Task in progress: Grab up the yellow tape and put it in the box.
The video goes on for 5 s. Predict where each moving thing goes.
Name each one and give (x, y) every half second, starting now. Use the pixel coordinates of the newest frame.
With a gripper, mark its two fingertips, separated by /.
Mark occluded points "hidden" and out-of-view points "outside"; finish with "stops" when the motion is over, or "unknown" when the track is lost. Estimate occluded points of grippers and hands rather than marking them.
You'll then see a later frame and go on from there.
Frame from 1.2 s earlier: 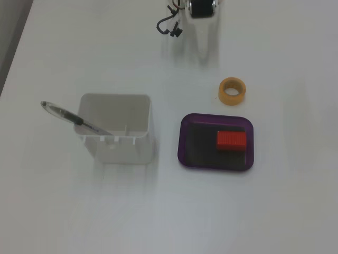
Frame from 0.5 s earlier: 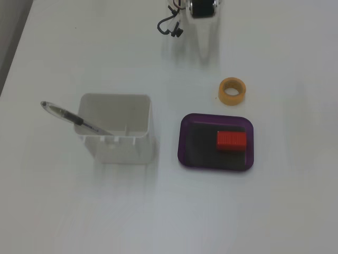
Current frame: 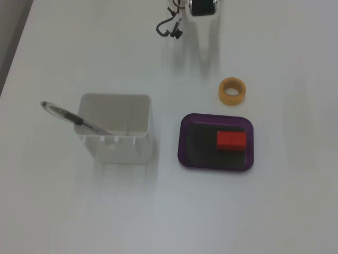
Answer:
yellow tape roll: (232, 91) (232, 91) (232, 91) (233, 90) (235, 88) (222, 99) (206, 114) (200, 123) (200, 128) (201, 132) (201, 132)
white robot gripper: (205, 61)/(205, 59) (187, 56)/(188, 54) (224, 71)/(222, 64) (243, 82)/(241, 72) (236, 86)/(236, 77) (222, 98)/(222, 90) (206, 112)/(206, 105) (199, 115)/(200, 109) (198, 112)/(199, 105) (198, 109)/(199, 103) outside

